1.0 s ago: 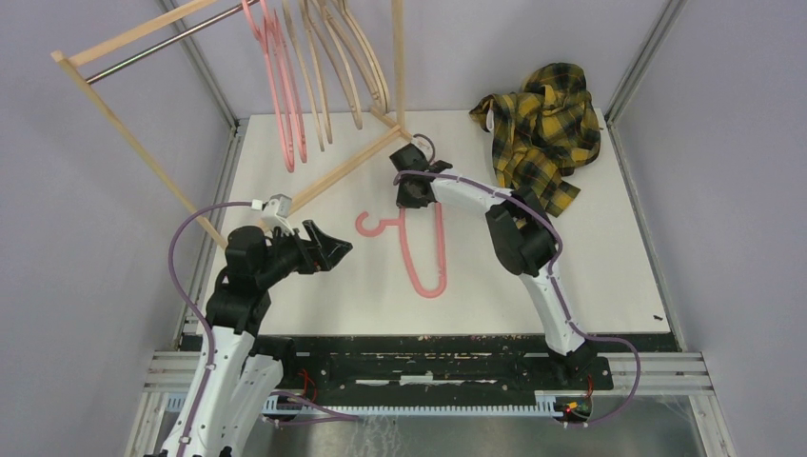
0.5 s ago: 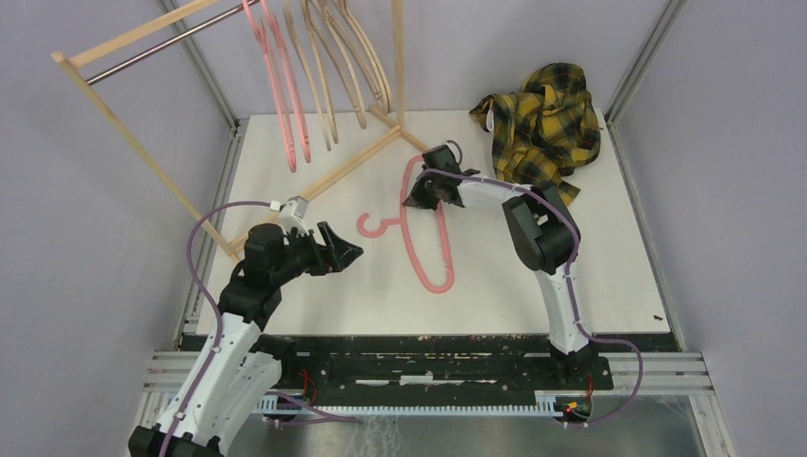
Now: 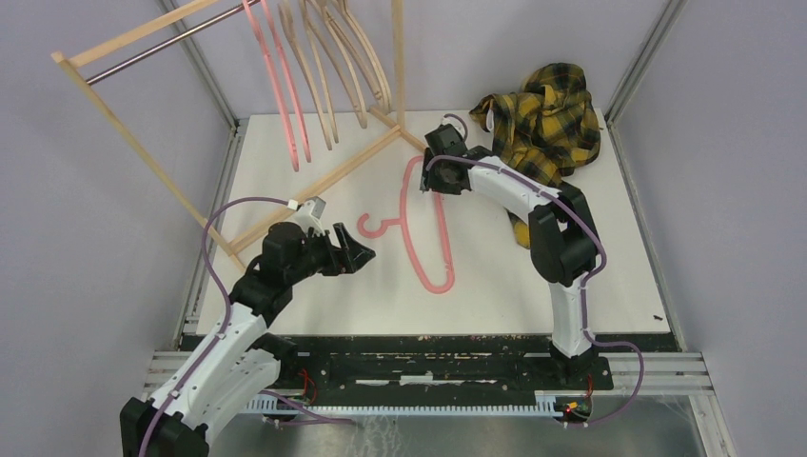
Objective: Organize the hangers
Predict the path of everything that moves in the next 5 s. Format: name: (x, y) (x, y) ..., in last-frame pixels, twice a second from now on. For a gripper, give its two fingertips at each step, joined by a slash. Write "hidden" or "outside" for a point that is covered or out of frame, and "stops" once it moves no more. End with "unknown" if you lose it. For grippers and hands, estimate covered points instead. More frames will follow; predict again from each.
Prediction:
pink plastic hanger: (420, 223) (420, 224) (422, 225) (422, 225) (415, 209) (405, 213) (401, 207) (394, 206) (346, 222) (319, 204) (268, 185)
robot's left gripper: (352, 254)/(374, 252) (356, 253)/(378, 252) (357, 253)/(379, 252) (361, 257)/(382, 256) (373, 269)/(393, 268) (390, 261)/(411, 262) (414, 268)/(415, 268) (394, 269)/(394, 269) (359, 278)/(360, 278) (341, 261)/(342, 261) (295, 244)/(296, 244)
robot's right gripper: (425, 188)/(443, 190) (437, 209)/(455, 206) (440, 208)/(446, 207) (443, 208)/(443, 208) (439, 194)/(439, 194) (431, 201)/(431, 201) (422, 200)/(422, 200) (417, 202)/(437, 204) (427, 208)/(449, 208) (429, 202)/(452, 199) (431, 209)/(453, 206)

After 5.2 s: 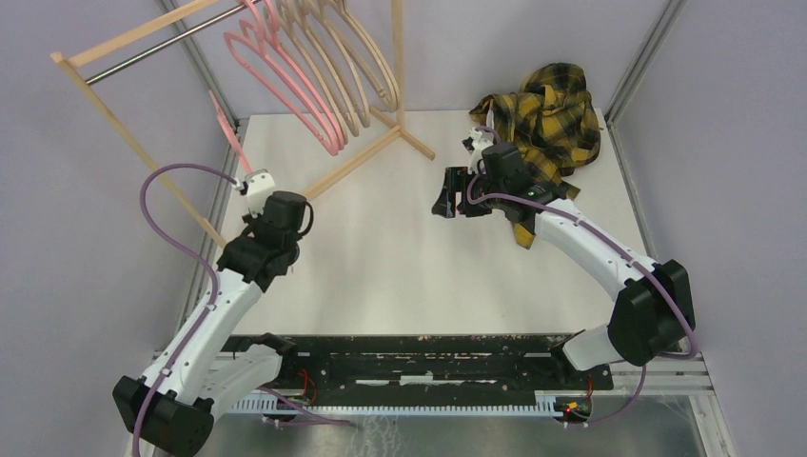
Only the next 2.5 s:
pink plastic hanger: (251, 178) (239, 109) (232, 94) (228, 90) (240, 97) (238, 102)
robot's left gripper: (275, 229)/(276, 228) (267, 166)/(268, 165) (261, 148)/(262, 147) (255, 143)/(257, 142) (251, 162)/(291, 149) (278, 218)/(314, 210)
robot's right gripper: (433, 209)/(456, 207) (438, 209)/(461, 208) (440, 211)/(463, 209) (441, 211)/(464, 210) (438, 212)/(467, 211) (447, 218)/(477, 215)

